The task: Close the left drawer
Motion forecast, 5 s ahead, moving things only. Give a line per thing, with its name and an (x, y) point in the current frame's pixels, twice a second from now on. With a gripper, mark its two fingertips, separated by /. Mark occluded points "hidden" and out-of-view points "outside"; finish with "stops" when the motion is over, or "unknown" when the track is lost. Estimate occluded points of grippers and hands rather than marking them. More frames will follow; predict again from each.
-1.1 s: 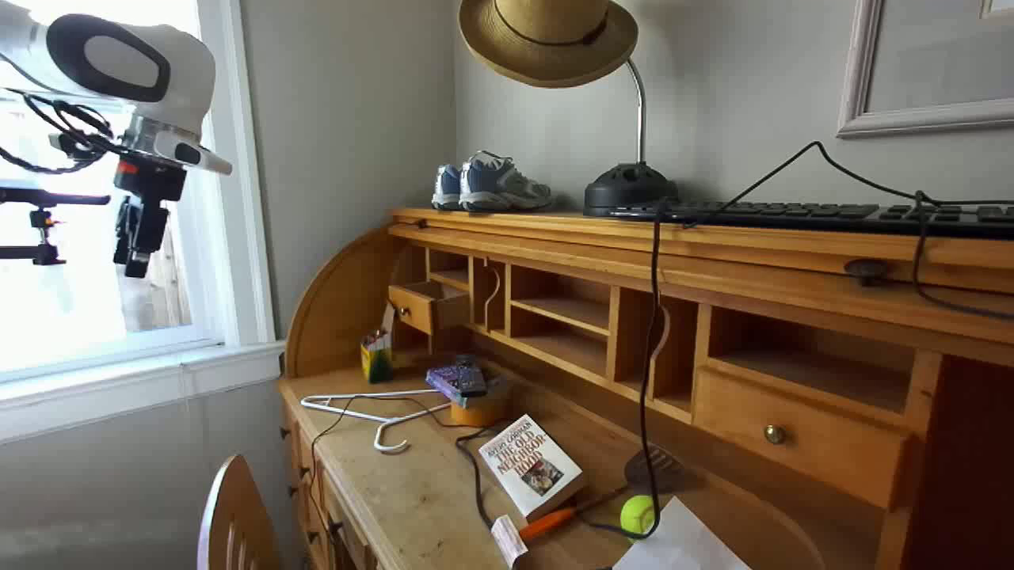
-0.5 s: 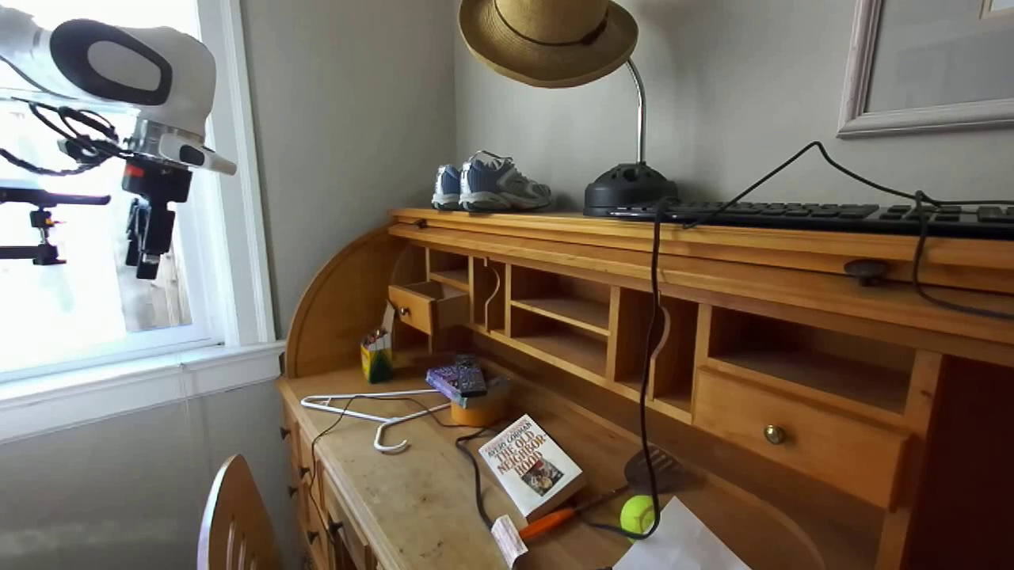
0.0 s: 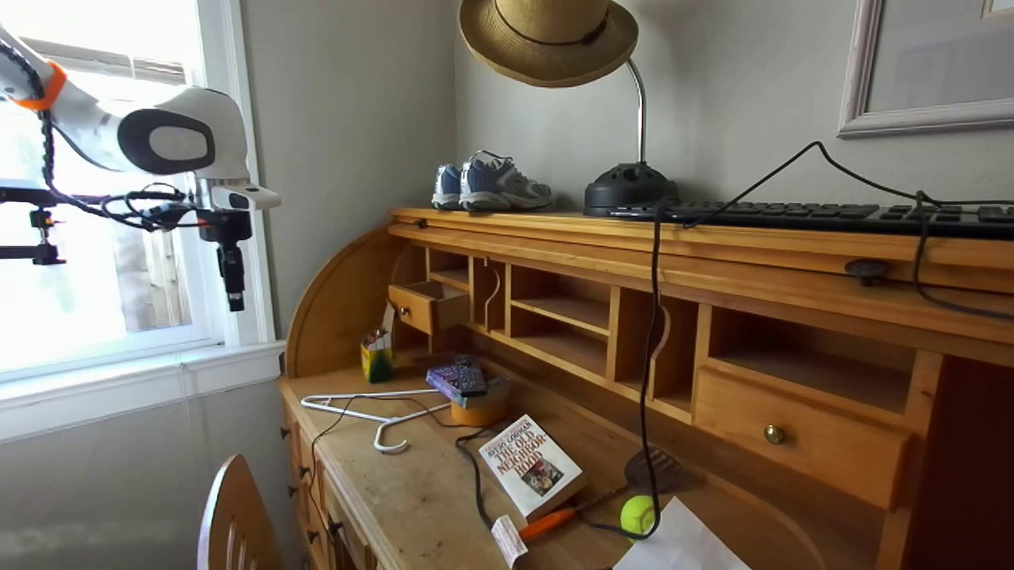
gripper: (240, 312)/(237, 304) (315, 314)/(315, 314) (368, 305)/(368, 305) (377, 304)/(377, 304) (391, 305)/(391, 305) (402, 304)/(402, 304) (409, 300)/(408, 300) (409, 301)/(409, 300) (409, 300)/(409, 300) (441, 289)/(441, 289) (440, 292)/(440, 292)

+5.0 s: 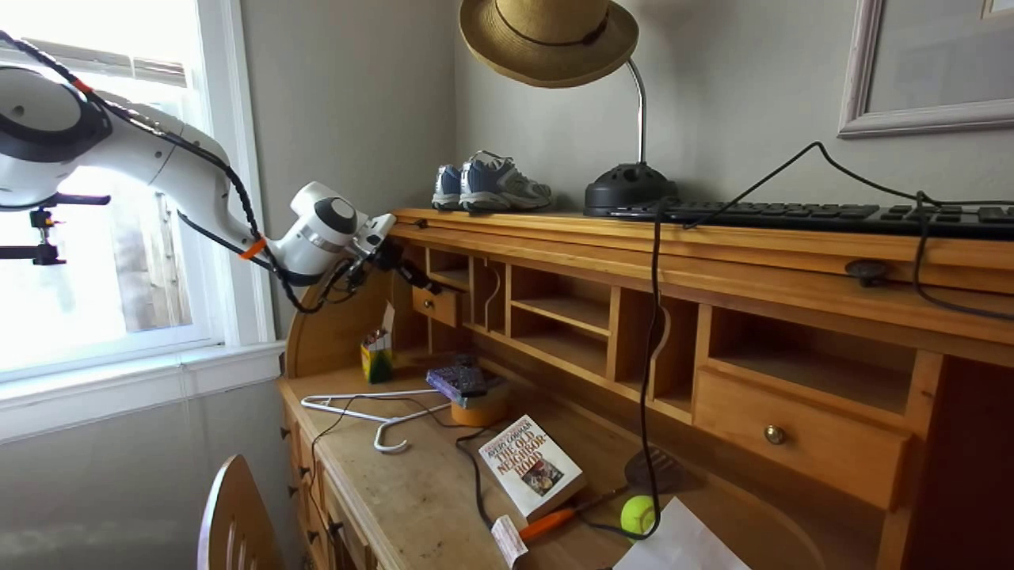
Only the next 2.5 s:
gripper: (440, 292)/(440, 292) (441, 292)/(441, 292) (448, 291)/(448, 291) (449, 291)/(449, 291) (425, 300)/(425, 300) (393, 281)/(387, 282)

